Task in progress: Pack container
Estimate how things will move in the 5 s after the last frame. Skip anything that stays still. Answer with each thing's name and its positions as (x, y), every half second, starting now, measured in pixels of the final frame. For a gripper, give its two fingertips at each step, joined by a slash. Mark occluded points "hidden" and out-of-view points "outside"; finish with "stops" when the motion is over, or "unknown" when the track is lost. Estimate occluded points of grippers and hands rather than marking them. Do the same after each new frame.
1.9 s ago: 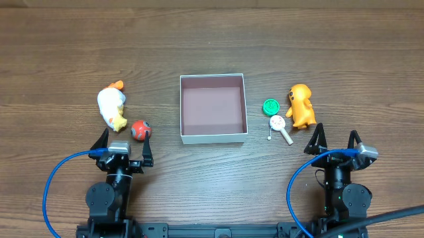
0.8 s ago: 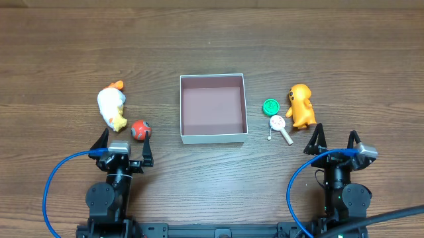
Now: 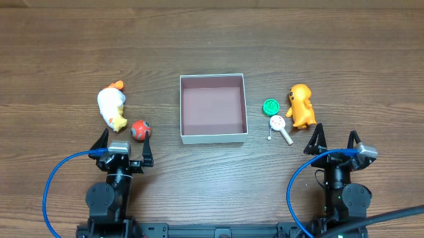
robot's right gripper: (320, 125)/(351, 132) (320, 125)/(351, 132) (320, 125)/(351, 132) (319, 125)/(351, 132) (303, 129)/(336, 126) (300, 121)/(335, 114) (268, 117)/(296, 109) (271, 124)/(290, 119) (266, 123)/(293, 117) (271, 129)/(295, 124) (276, 131)/(296, 128)

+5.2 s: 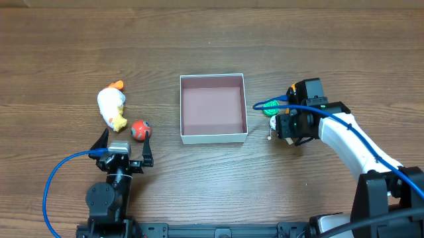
white rattle drum with wooden handle: (280, 128) (280, 128) (281, 127) (282, 127) (277, 118) (248, 104) (225, 102) (214, 105) hidden (219, 114) (219, 114)
robot's right gripper: (278, 130)/(295, 128) (280, 135)/(293, 134) (280, 137)/(292, 135) (284, 142)/(288, 141) (280, 132)/(283, 132) (253, 113)/(256, 113) (215, 109)/(218, 107) (216, 116)/(219, 115) (210, 120)/(224, 115) (211, 106)/(227, 100) (246, 86)/(271, 81)

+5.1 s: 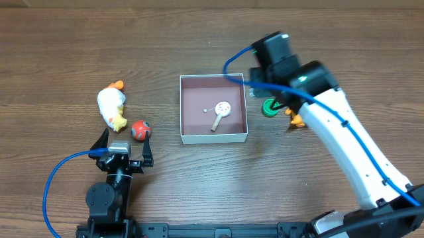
robot's right gripper: (258, 80)/(284, 78) (272, 78)/(296, 78) (268, 90)/(290, 89) (265, 103)/(286, 102) (263, 103)/(283, 102) (262, 105)/(281, 104) (263, 108)/(280, 107) (265, 111)/(280, 110) (268, 102)/(283, 101) (247, 96)/(263, 92) (222, 104)/(238, 97)

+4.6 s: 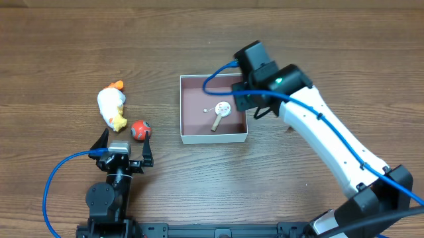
robot's right gripper: (238, 98)/(254, 93) (220, 104)/(236, 97) (220, 118)/(235, 112) (218, 119)/(232, 113) (213, 120)/(227, 114) (209, 119)/(223, 113) (208, 128)/(221, 122) (207, 130)/(224, 122) (203, 104)/(223, 95) (279, 80)/(307, 81) (291, 93)/(318, 95)

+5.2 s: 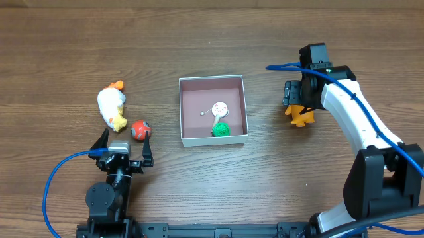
orange dinosaur toy: (301, 104) (301, 104) (301, 104) (301, 104) (301, 105) (301, 109) (271, 89) (235, 85) (221, 92) (226, 96) (229, 97)
robot's right gripper: (291, 99)/(317, 101) (294, 101)/(313, 102) (293, 105)/(310, 106) (294, 104)/(309, 105) (299, 107)/(304, 108) (301, 111)/(302, 111) (286, 86)/(286, 86) (229, 90)/(229, 90) (223, 98)/(224, 98) (230, 98)/(231, 98) (231, 98)/(235, 98)

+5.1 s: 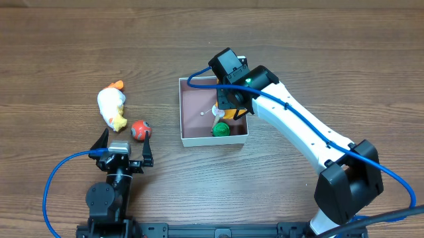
orange dinosaur toy: (229, 97) (230, 102) (231, 108) stops
robot's left gripper: (108, 130)/(145, 132) (108, 130)/(145, 132) (108, 130)/(145, 132) (108, 130)/(145, 132) (108, 130)/(145, 132) (108, 130)/(145, 132) (125, 124)/(160, 134) (115, 121)/(154, 133) (109, 102)/(148, 101) (101, 104)/(138, 98) (89, 107)/(124, 98)
robot's right gripper: (232, 98)/(236, 98) (231, 104)/(237, 104) (227, 104)/(241, 103) (230, 84)/(255, 82) (287, 77)/(322, 84) (294, 76)/(329, 84) stops

